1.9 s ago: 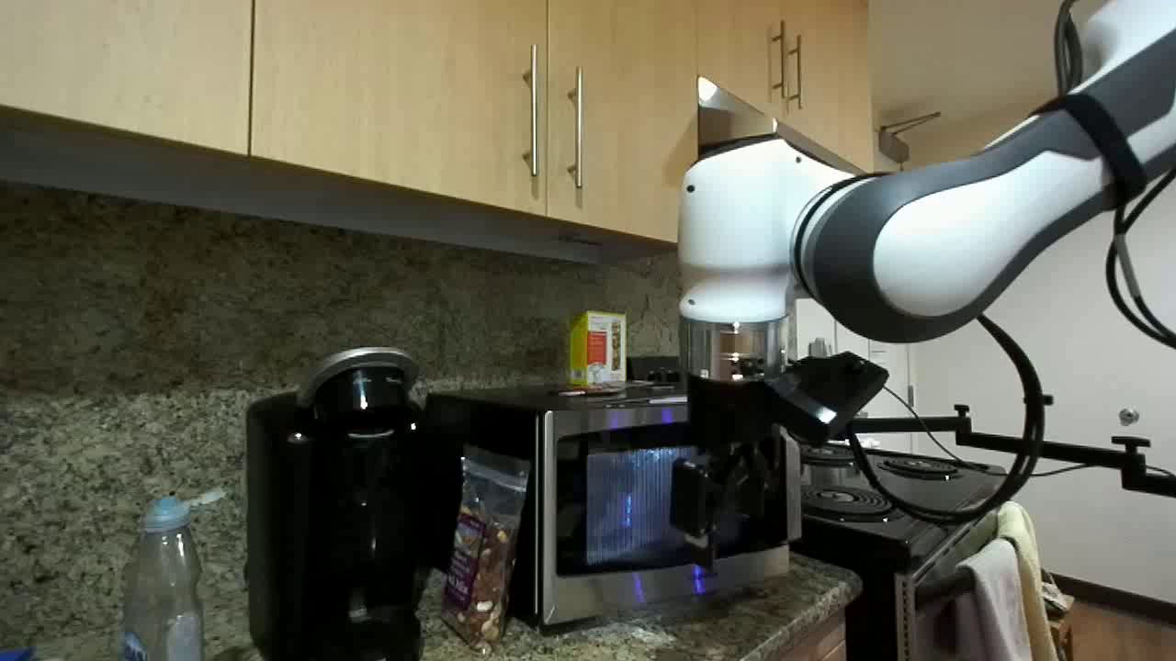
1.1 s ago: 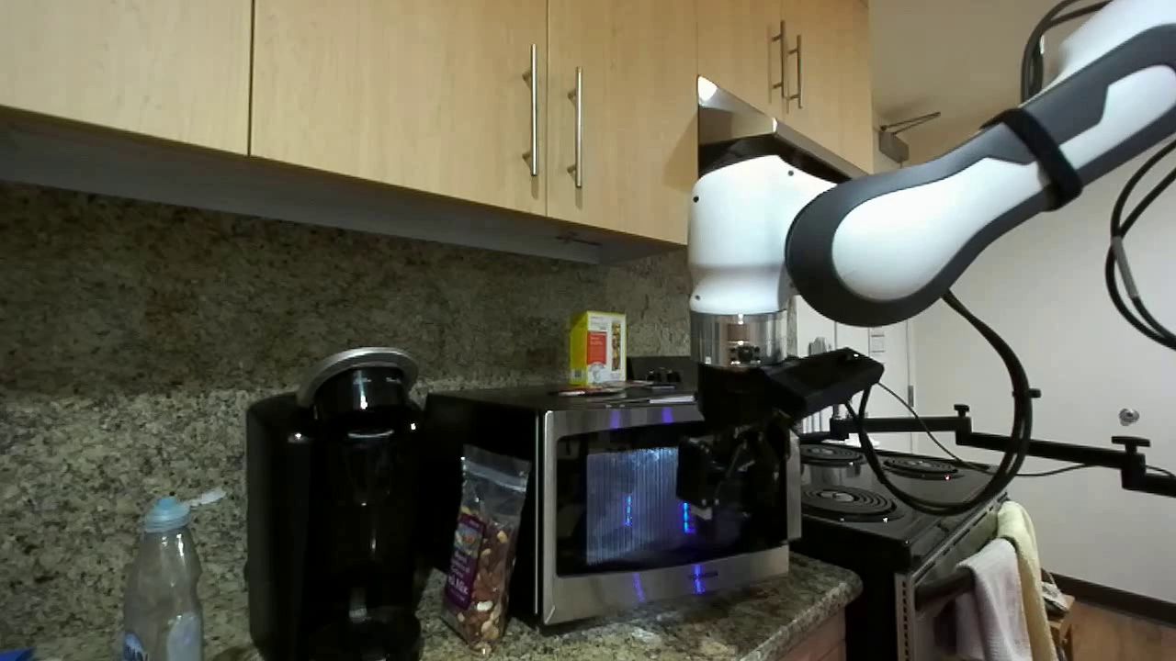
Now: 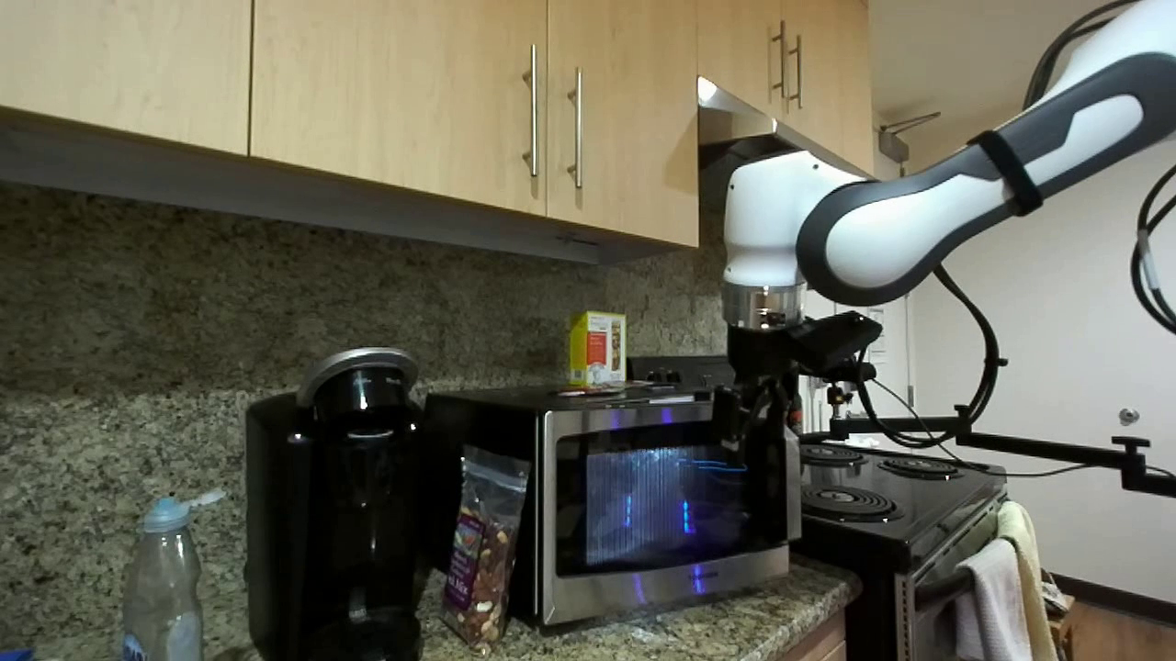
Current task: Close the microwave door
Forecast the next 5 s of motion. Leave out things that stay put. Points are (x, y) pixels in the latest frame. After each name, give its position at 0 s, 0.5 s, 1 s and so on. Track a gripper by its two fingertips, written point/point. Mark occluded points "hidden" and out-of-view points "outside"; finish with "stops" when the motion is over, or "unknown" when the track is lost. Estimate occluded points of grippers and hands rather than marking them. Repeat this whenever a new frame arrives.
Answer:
gripper: (774, 436)/(735, 463) (826, 438)/(782, 467) (874, 443)/(826, 473) (895, 433)/(830, 465) (892, 447)/(822, 480) (892, 449)/(814, 473) (834, 482)/(759, 484) (795, 494)/(736, 477) (819, 501)/(767, 477) (821, 501)/(771, 477) (813, 489)/(771, 461)

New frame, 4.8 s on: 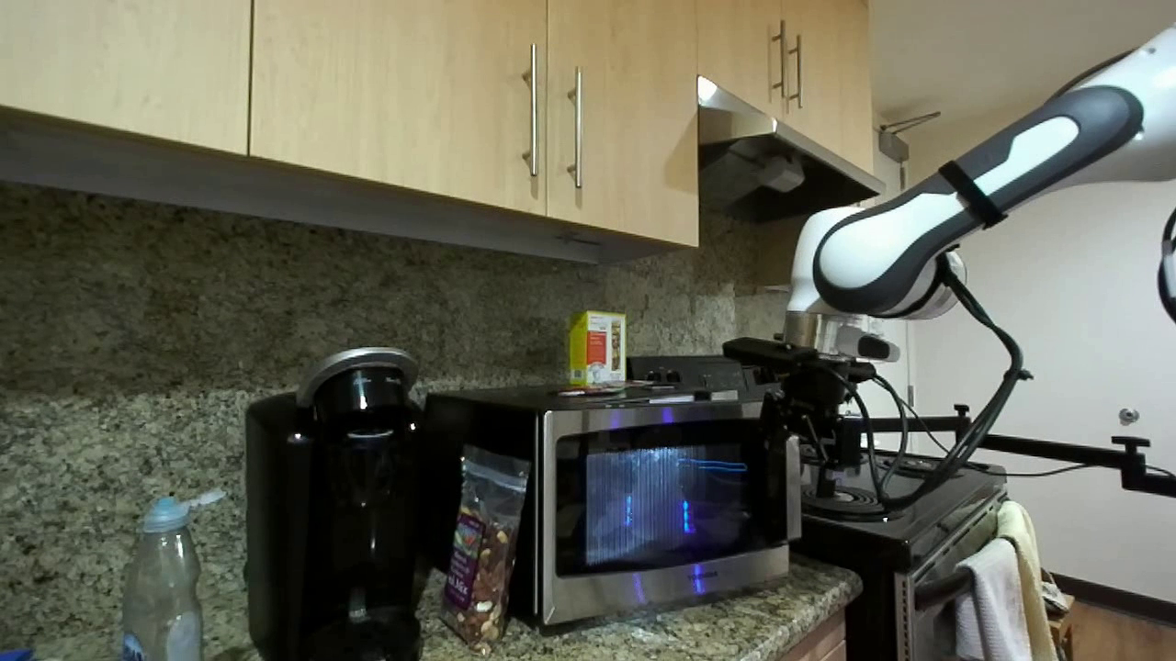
stainless steel microwave door: (669, 509) (663, 506) (657, 504) (650, 500) (647, 498) stops
gripper: (822, 497)/(776, 472) (800, 475)/(762, 443) (788, 464)/(756, 431) (776, 435)/(746, 403) (771, 432)/(741, 399) (728, 423)/(703, 391) (711, 426)/(691, 395) (699, 417)/(684, 387) (693, 414)/(681, 382) (712, 419)/(691, 388) (742, 439)/(701, 408)

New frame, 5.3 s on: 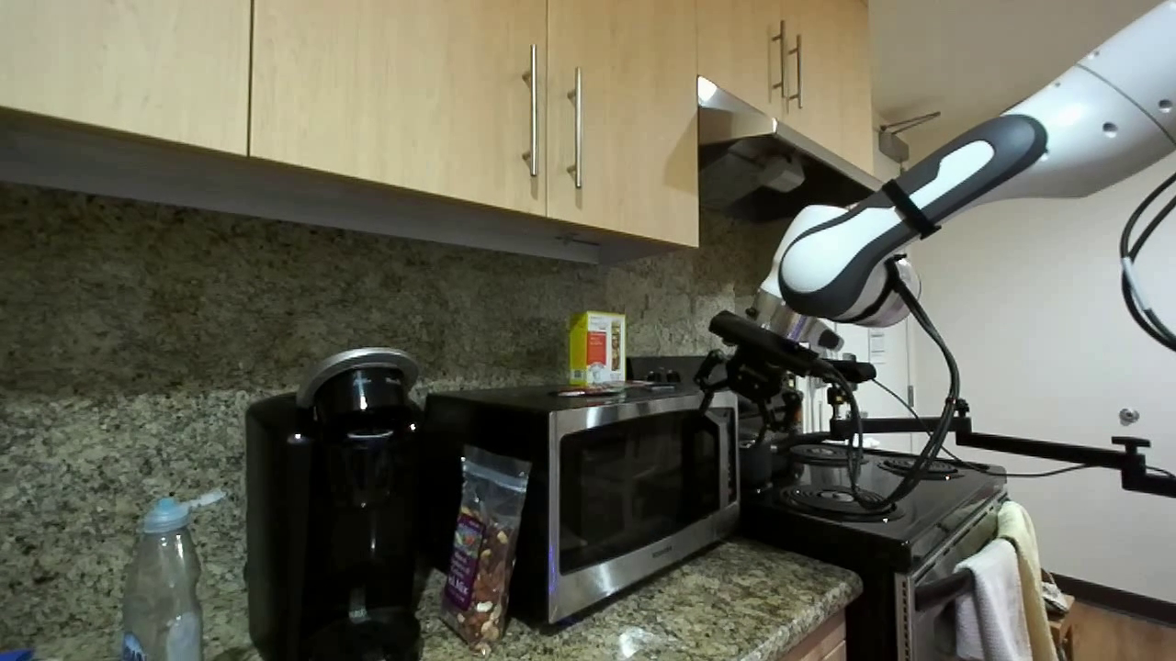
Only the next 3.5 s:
gripper: (754, 447)/(703, 417) (760, 447)/(708, 417) (784, 465)/(720, 448) (830, 516)/(764, 517) (821, 496)/(764, 507) (806, 435)/(768, 455) (786, 419)/(773, 440) (782, 416)/(774, 437)

